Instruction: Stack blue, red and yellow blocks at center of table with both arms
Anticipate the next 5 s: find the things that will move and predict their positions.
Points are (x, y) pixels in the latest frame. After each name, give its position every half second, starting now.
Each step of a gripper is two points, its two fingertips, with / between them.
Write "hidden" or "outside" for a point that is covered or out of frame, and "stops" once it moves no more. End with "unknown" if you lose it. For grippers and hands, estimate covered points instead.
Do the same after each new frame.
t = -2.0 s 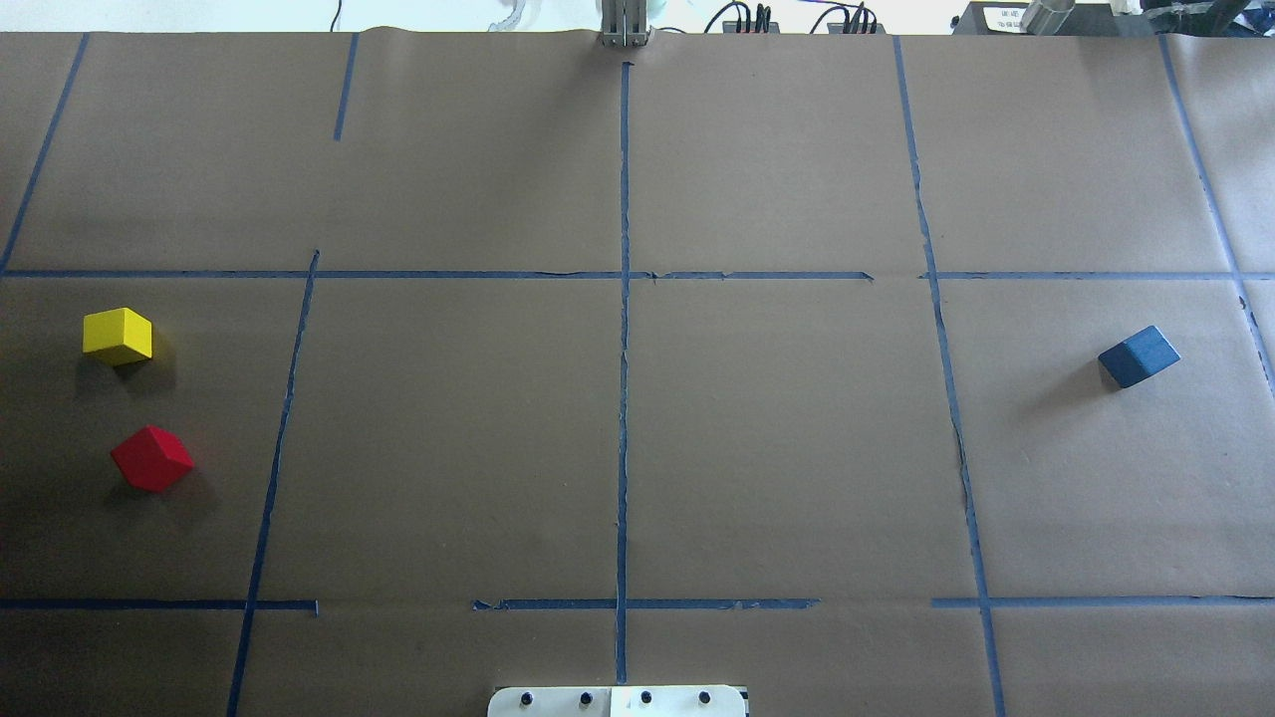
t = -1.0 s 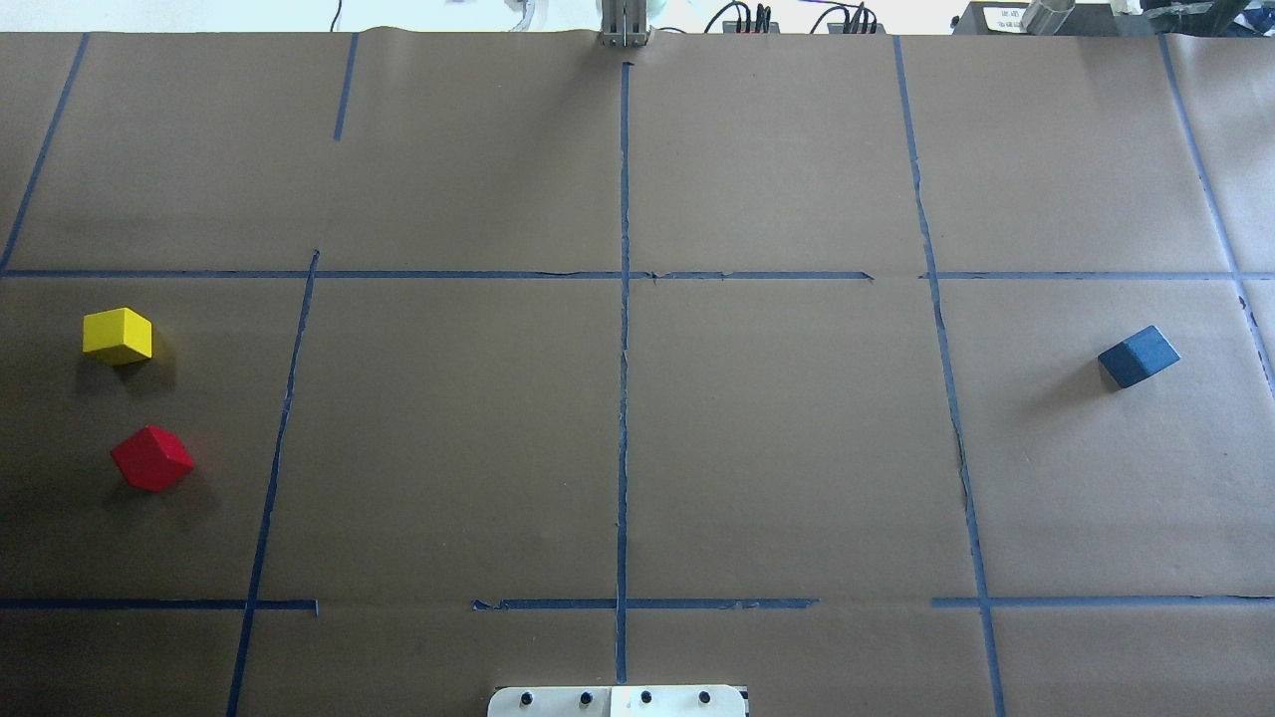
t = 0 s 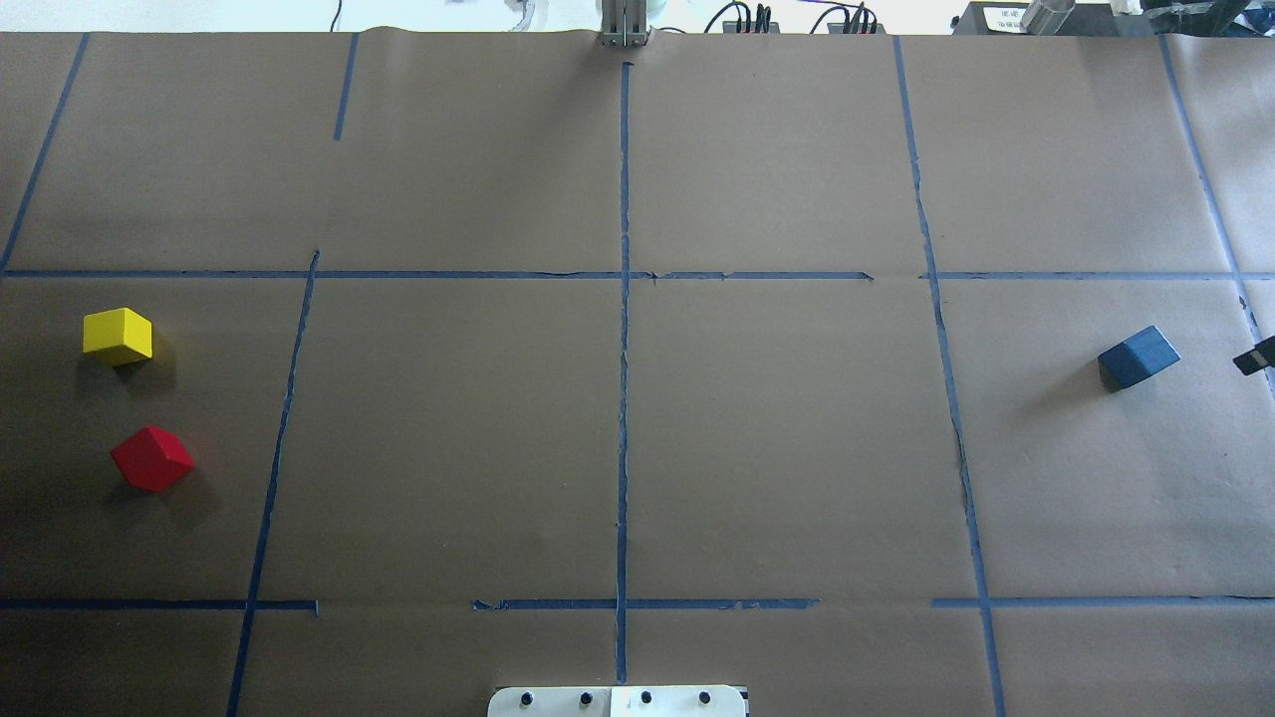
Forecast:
blue block: (1138, 356) (1138, 356) (1138, 356) (1114, 343) (973, 348) (773, 361) (630, 370) (602, 370) (608, 376) (614, 382) (618, 386)
robot's right gripper: (1248, 367)/outside (1154, 356)/(1210, 328) (1124, 368)/(1178, 337) (1109, 362)/(1150, 339) (972, 330)/(1006, 318) (715, 354)/(757, 358) (601, 359)/(643, 367) (590, 362)/(631, 370) (604, 372)/(645, 378) (595, 375)/(656, 383) (623, 352)/(700, 361)

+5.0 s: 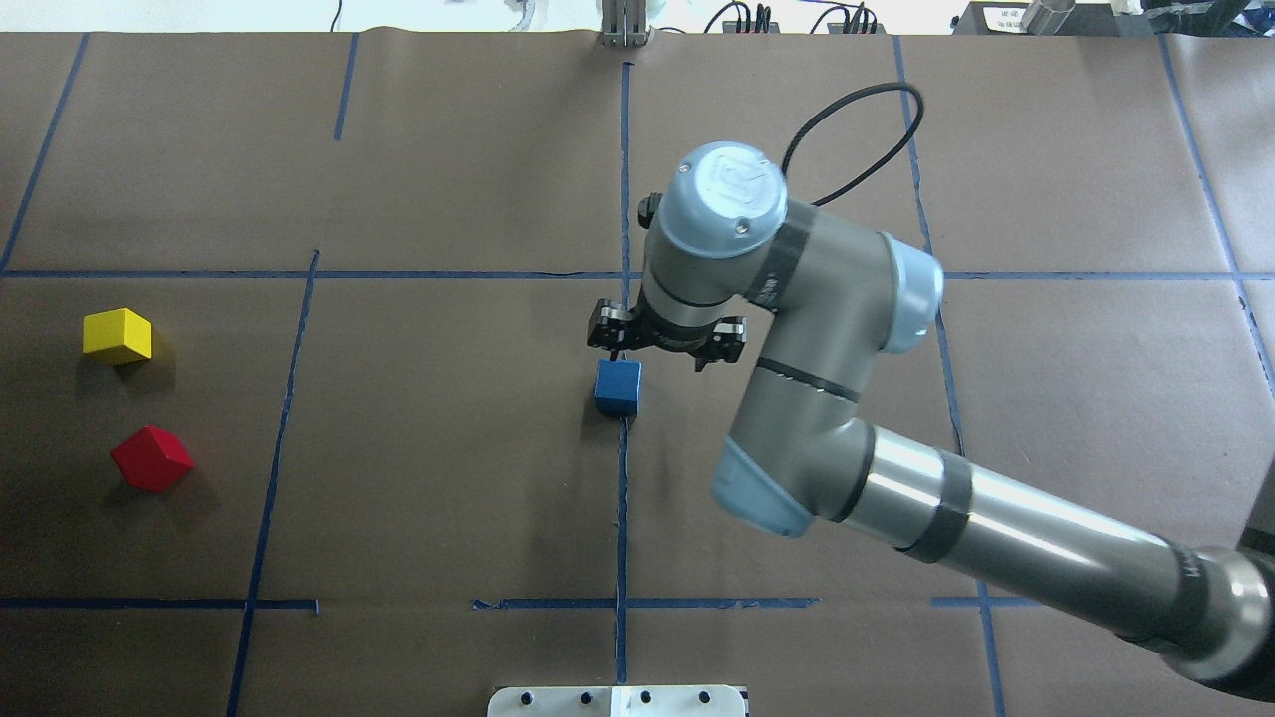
red block: (151, 458) (151, 458) (151, 458) (151, 458) (151, 458) (151, 458) (151, 458) (202, 435) (253, 412) (418, 382) (584, 353)
robot's left gripper: outside outside/(42, 332) (59, 395)/(138, 362) (86, 444)/(160, 398) (104, 470)/(176, 422) (106, 479)/(179, 432) (109, 486)/(181, 440) (165, 470)/(207, 444) (335, 417)/(375, 394) (507, 391)/(554, 382) (581, 365)/(628, 360)
robot's right gripper: (623, 352)/(700, 361) (741, 321)/(823, 330) (764, 325)/(846, 333) (766, 332)/(847, 339) (765, 334)/(847, 341) (767, 333)/(848, 340) (769, 334)/(851, 341) (779, 333)/(861, 340) (854, 338)/(936, 343) (963, 333)/(1044, 331) (992, 334)/(1073, 330)

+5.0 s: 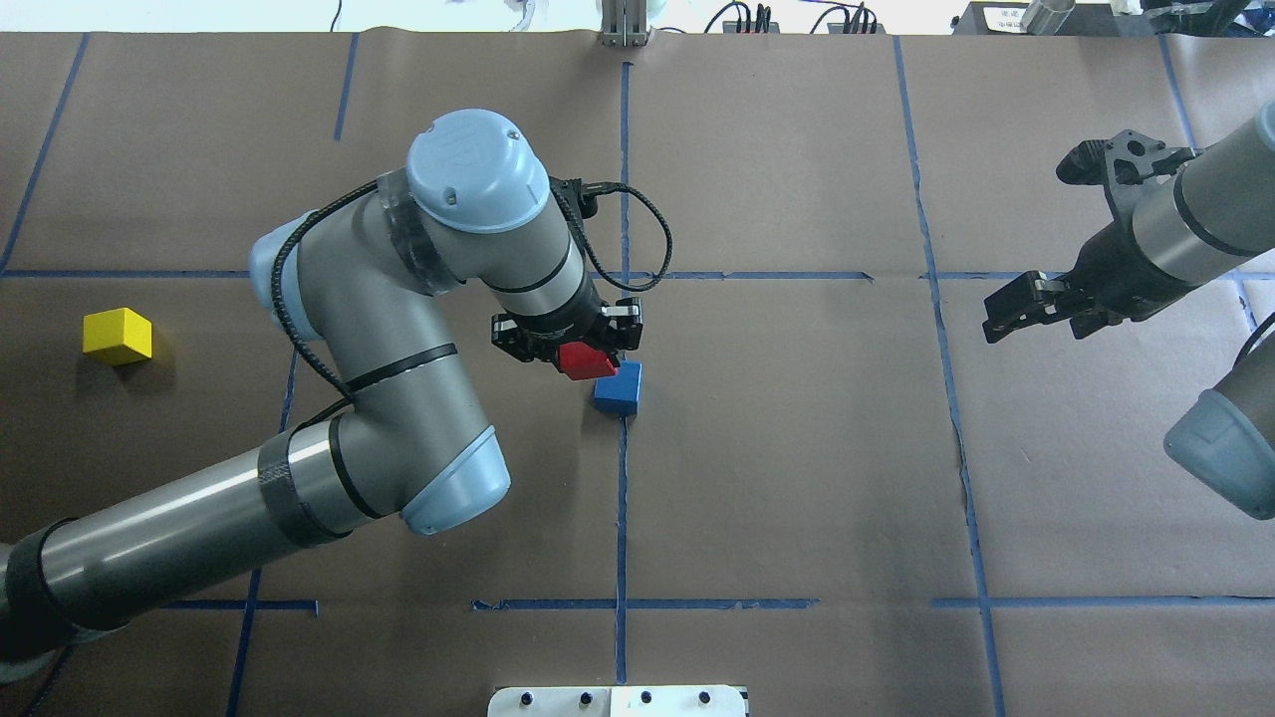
red block: (584, 353) (620, 353) stops
robot's left gripper: (581, 365)/(628, 360) (598, 367)/(644, 363) (597, 379)/(643, 377) (592, 380)/(645, 377) (574, 366)/(653, 363) (466, 338)/(552, 342) (240, 291)/(328, 305) (83, 279)/(175, 276) (23, 304)/(114, 294) (23, 333)/(107, 319) (30, 335)/(111, 320)

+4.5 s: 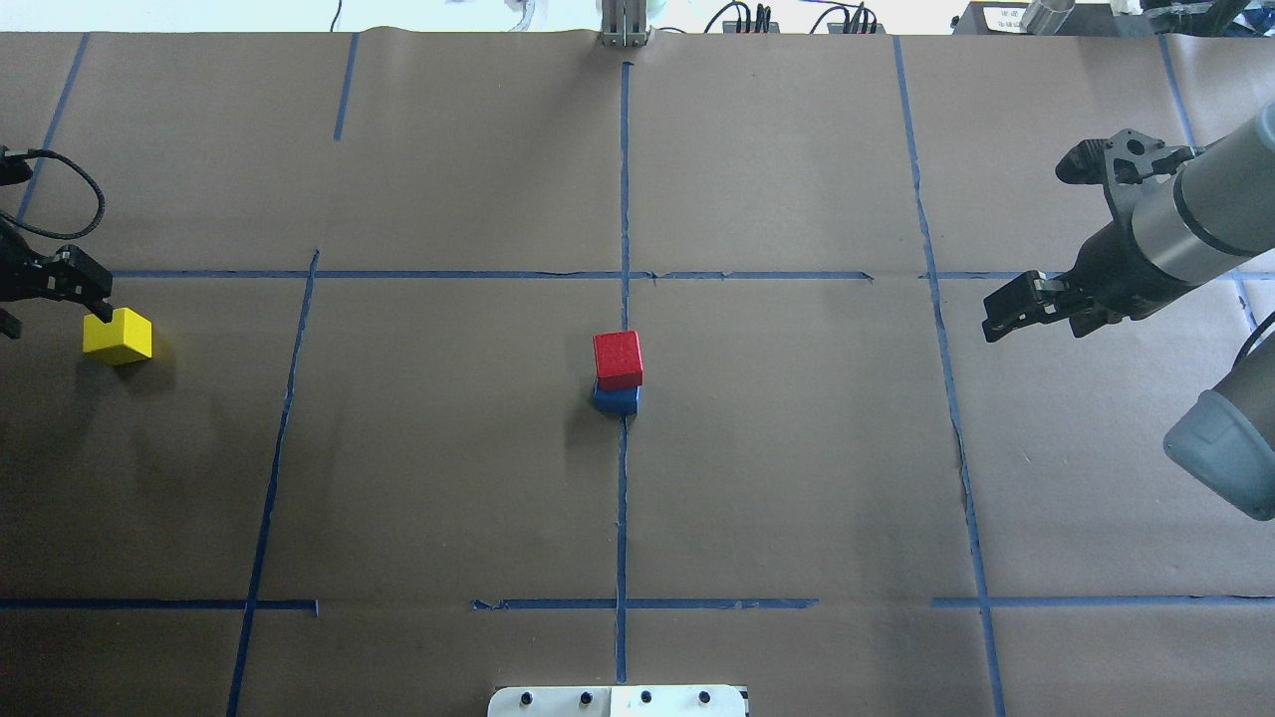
yellow block: (118, 335) (118, 335) (118, 335) (118, 335) (118, 336) (180, 301) (301, 292) (435, 306) (570, 321) (596, 333) (614, 341)
robot's left gripper: (23, 333)/(107, 319) (30, 335)/(111, 320) (40, 331)/(118, 314) (55, 331)/(129, 311) (86, 349)/(156, 331) (158, 339)/(201, 330) (299, 278)/(345, 269) (492, 334)/(542, 324) (575, 340)/(626, 341) (593, 359)/(642, 368) (591, 367)/(640, 376)

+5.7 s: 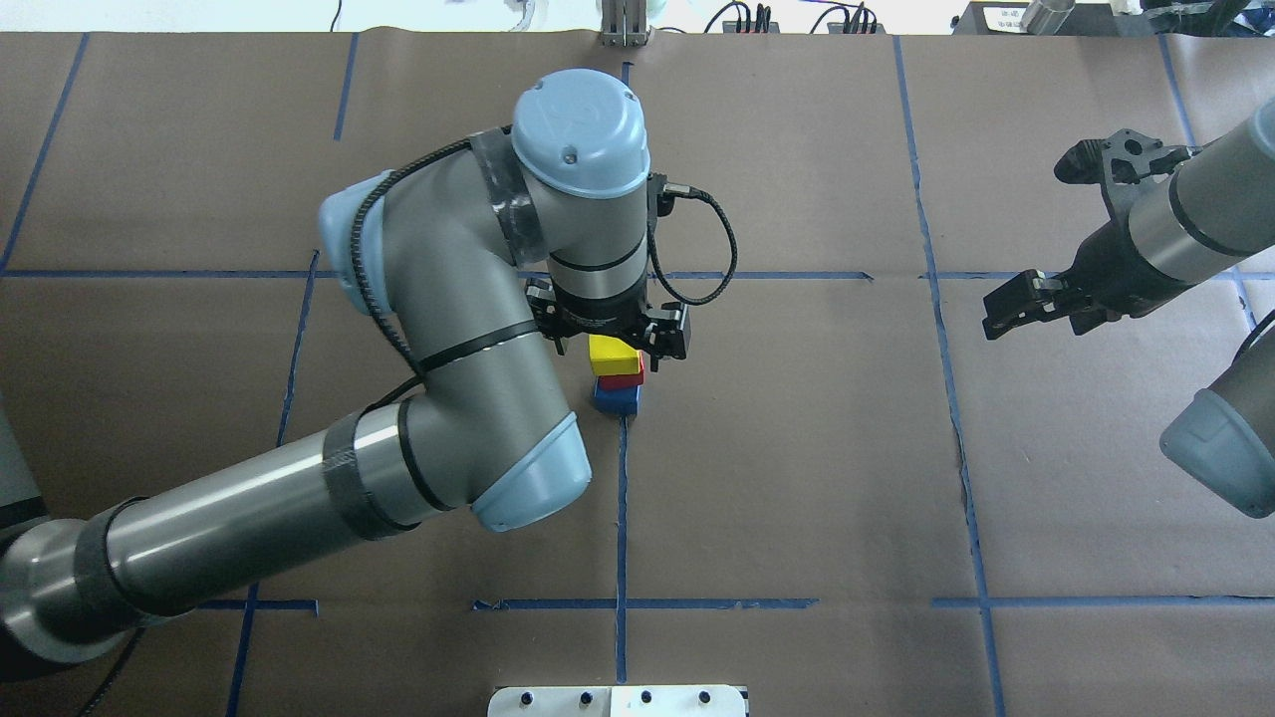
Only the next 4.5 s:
robot's left gripper: (564, 350)/(649, 366) (398, 325)/(487, 346) (88, 268)/(173, 306) outside outside outside outside outside outside outside
robot's right gripper: (991, 330)/(1072, 325) (1065, 308)/(1147, 301) (1233, 304)/outside outside outside outside outside stops

